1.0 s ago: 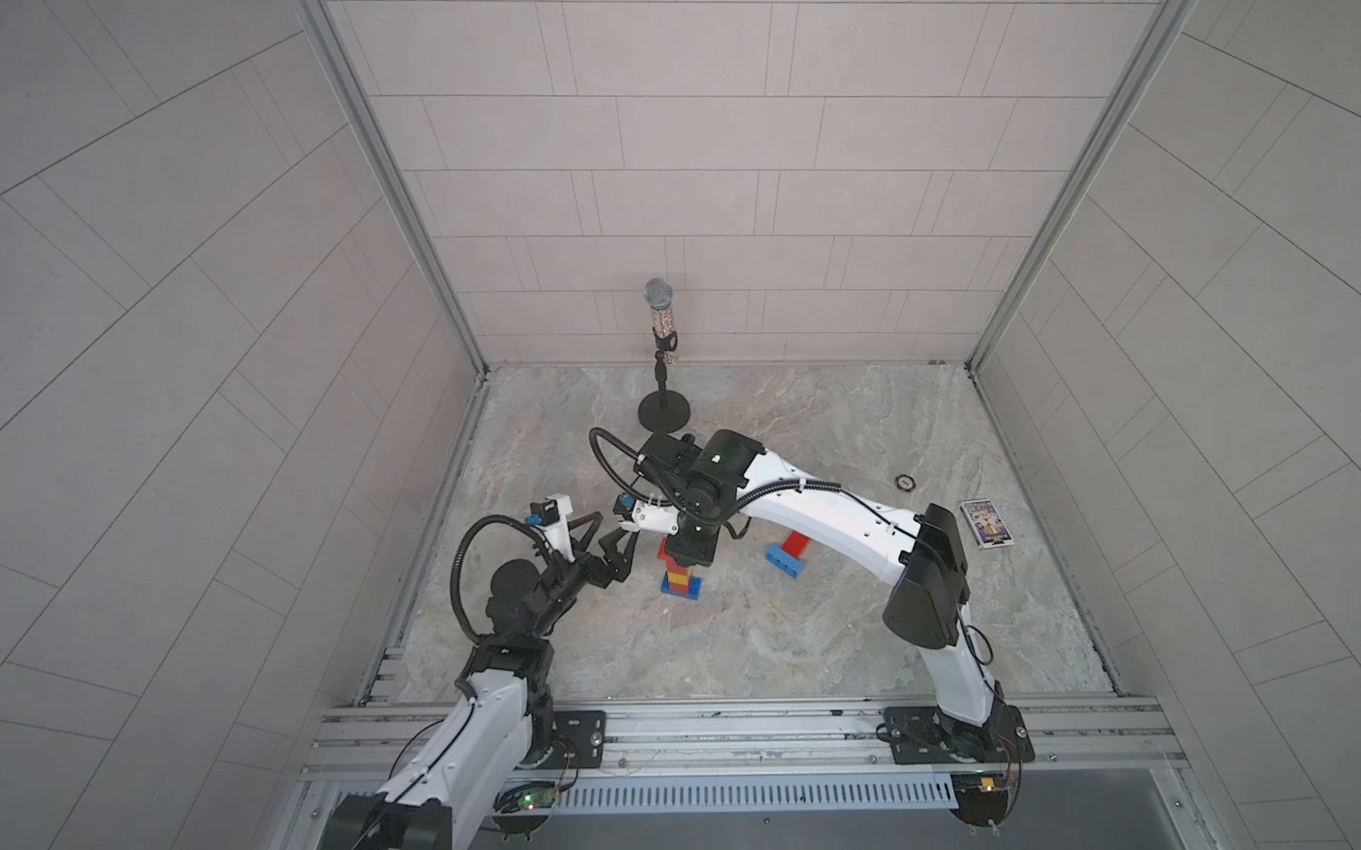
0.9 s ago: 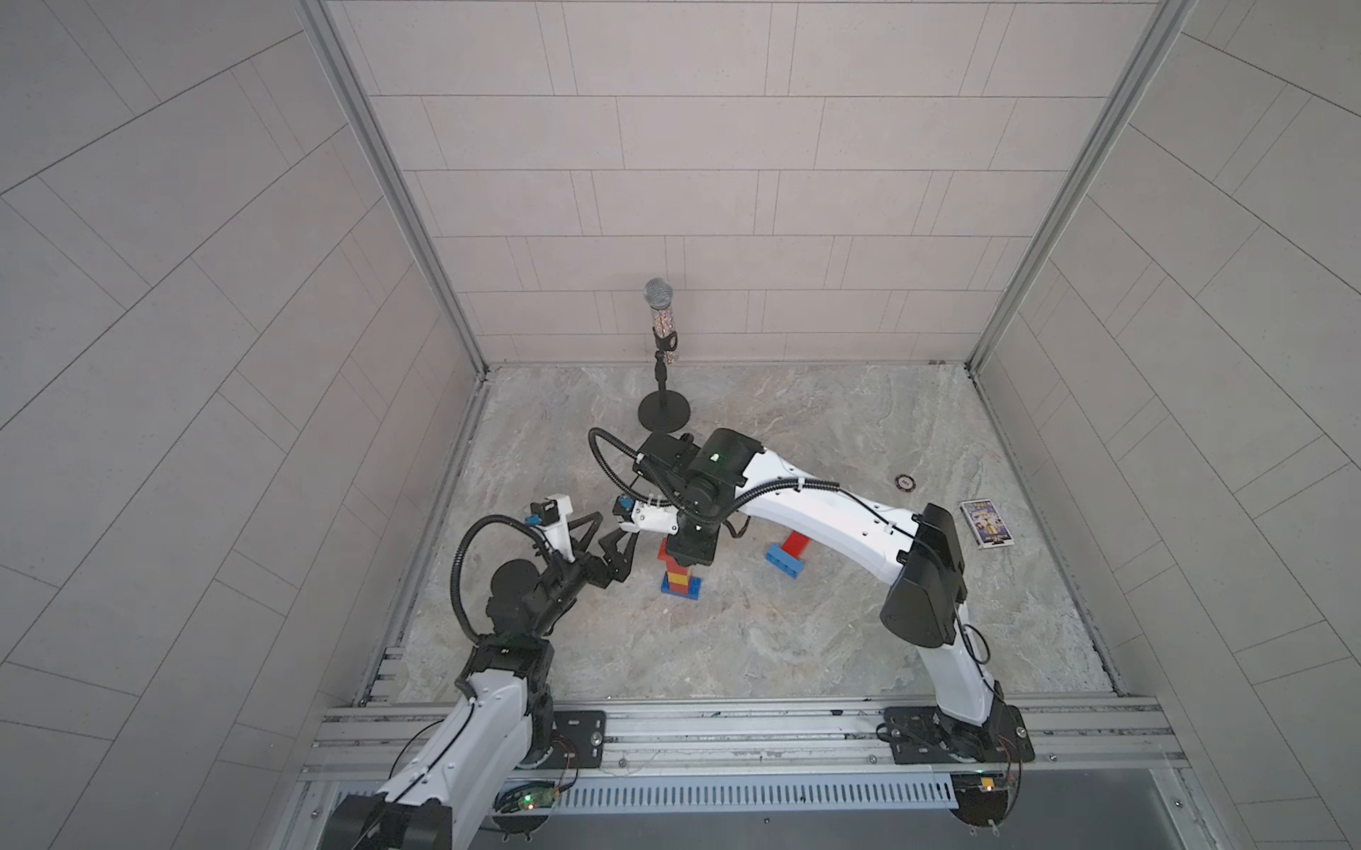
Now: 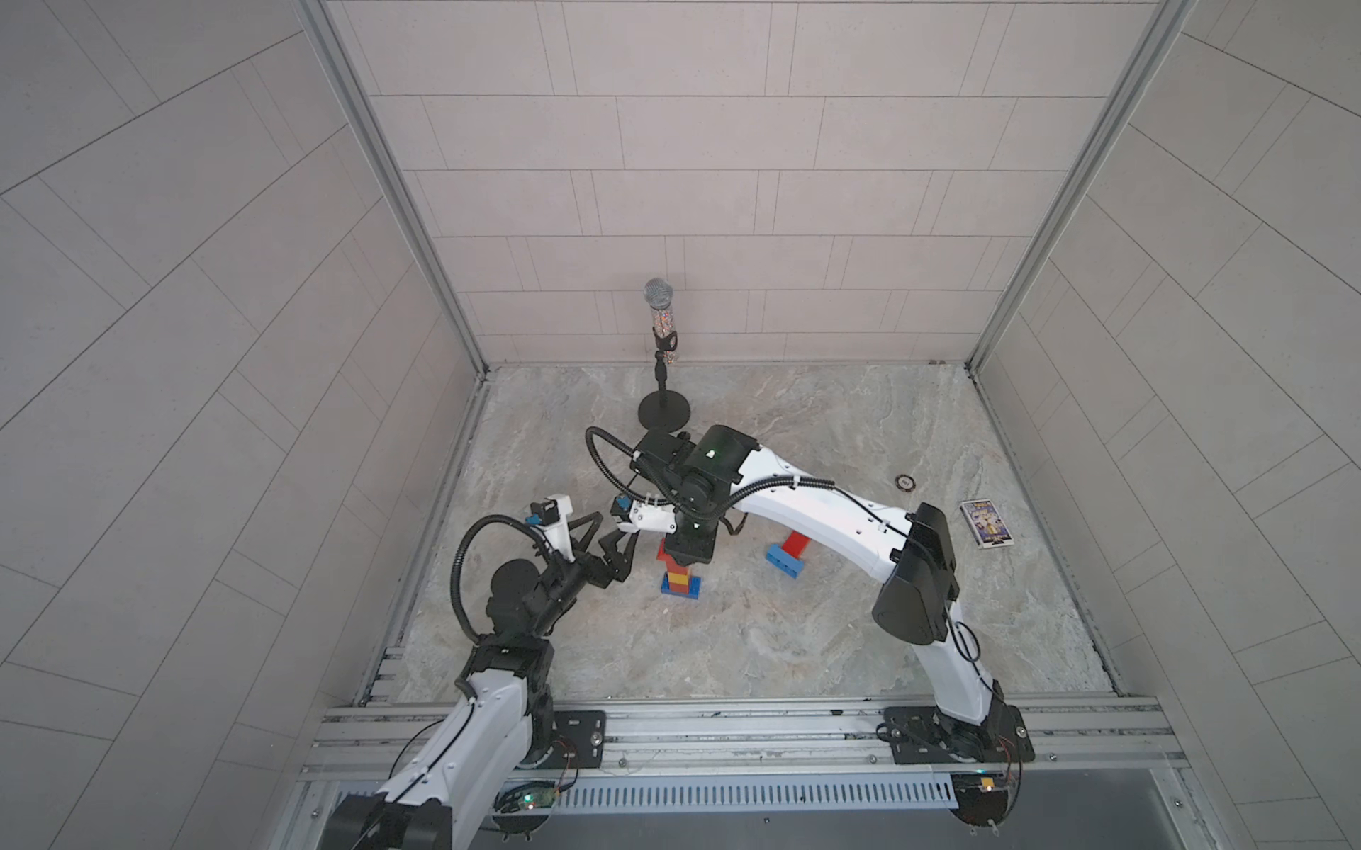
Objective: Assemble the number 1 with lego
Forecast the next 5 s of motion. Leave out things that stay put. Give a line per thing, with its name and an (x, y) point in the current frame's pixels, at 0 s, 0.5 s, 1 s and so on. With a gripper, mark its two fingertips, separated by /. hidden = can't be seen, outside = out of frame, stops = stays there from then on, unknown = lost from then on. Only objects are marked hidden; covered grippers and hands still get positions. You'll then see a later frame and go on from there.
small red lego brick: (670, 552) (680, 514) (720, 529) (721, 540) hidden hidden hidden (687, 531) (683, 536) (677, 543) (672, 548)
right gripper: (676, 561)/(683, 546) (689, 527)/(695, 508) (722, 542)/(733, 525) (720, 552)/(730, 535) (715, 551)/(725, 534) (708, 549)/(718, 532) (700, 547)/(708, 529) (691, 545)/(698, 526) (684, 548)/(690, 530) (677, 554)/(684, 537) (672, 559)/(678, 542)

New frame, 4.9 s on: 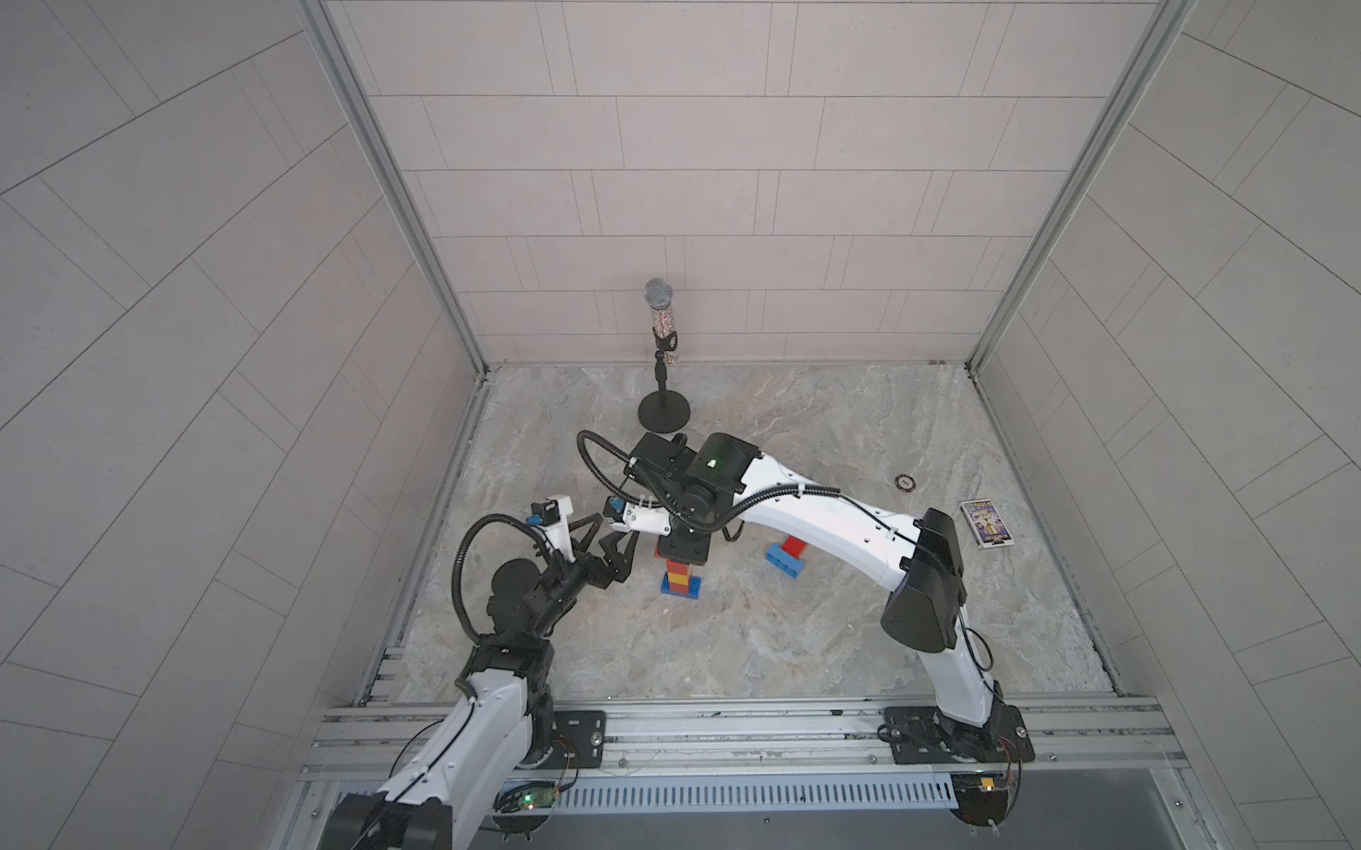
small red lego brick: (672, 548) (670, 550) (668, 552) (669, 555) (670, 556) (677, 534) (692, 504) (700, 493) stops
red and yellow lego stack with blue base: (678, 574) (678, 574) (678, 574) (677, 575) (677, 575) (680, 570) (686, 553) (691, 538) stops
left gripper: (600, 514)/(638, 523) (600, 514)/(638, 523) (600, 514)/(638, 523) (597, 515)/(634, 522) (593, 516)/(630, 520) (592, 514)/(633, 519) (590, 511)/(631, 515) (569, 500)/(610, 498) (554, 493)/(584, 491) (552, 486)/(582, 483) (549, 480)/(579, 475)
right gripper: (672, 559)/(678, 542) (673, 560)/(679, 543) (674, 561)/(680, 544) (676, 572)/(682, 555) (678, 583)/(685, 566) (677, 559)/(689, 549) (706, 519)/(730, 525) (799, 491)/(824, 490) (848, 502)/(872, 504) (861, 497)/(886, 499) (874, 492)/(901, 494)

